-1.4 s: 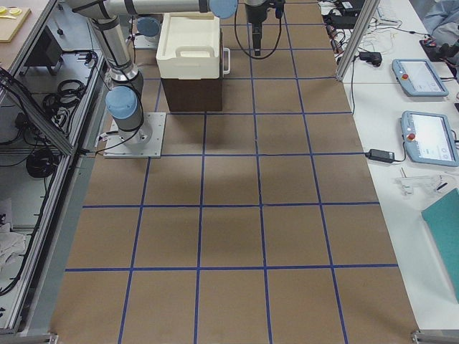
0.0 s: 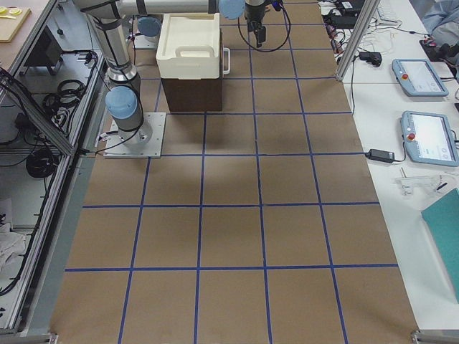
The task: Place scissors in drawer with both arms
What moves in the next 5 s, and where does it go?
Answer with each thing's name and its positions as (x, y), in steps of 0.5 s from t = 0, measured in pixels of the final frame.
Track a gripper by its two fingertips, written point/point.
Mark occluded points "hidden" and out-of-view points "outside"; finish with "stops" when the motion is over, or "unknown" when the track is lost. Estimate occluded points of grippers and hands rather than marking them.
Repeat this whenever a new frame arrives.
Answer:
right gripper: (259, 48)/(250, 39) (258, 50)/(245, 42) (258, 52)/(241, 46) (256, 54)/(236, 49) (255, 56)/(235, 52) (254, 58)/(235, 55) (252, 59)/(233, 57) (249, 61)/(231, 58) (247, 62)/(229, 59) (245, 64)/(227, 60) (244, 65)/(226, 61)

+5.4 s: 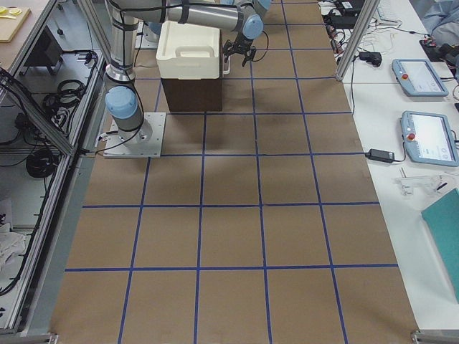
wooden drawer with white handle: (205, 63) (206, 63) (207, 63) (211, 63) (217, 63) (224, 63) (230, 64) (236, 65) (242, 67) stops
right gripper: (243, 67)/(225, 62) (245, 67)/(227, 63) (247, 67)/(229, 63) (250, 66)/(232, 64) (256, 65)/(238, 64) (262, 65)/(245, 65) (270, 65)/(252, 66) (277, 65)/(259, 66) (284, 64)/(265, 66) (283, 60)/(263, 63) (282, 57)/(262, 59)

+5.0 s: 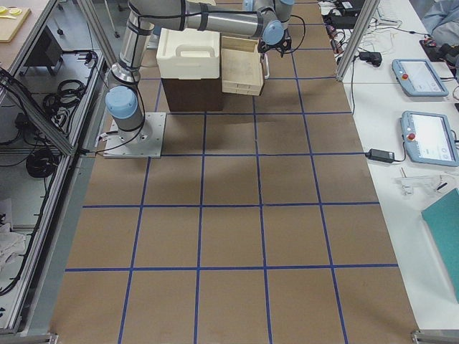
orange-handled scissors: hidden hidden hidden hidden (249, 36) (246, 40) (240, 47) (238, 53) (238, 59) stops
right gripper: (282, 57)/(262, 59) (276, 50)/(254, 51) (270, 44)/(247, 42) (264, 40)/(241, 36) (257, 41)/(238, 32) (254, 43)/(238, 32) (253, 47)/(241, 35) (252, 49)/(244, 37) (252, 50)/(247, 38) (252, 50)/(248, 37) (249, 49)/(247, 37)
left gripper: outside outside outside outside (247, 36)/(252, 36) (243, 40)/(248, 40) (237, 47)/(242, 47) (233, 47)/(243, 47) (232, 43)/(247, 43) (240, 26)/(254, 26) outside

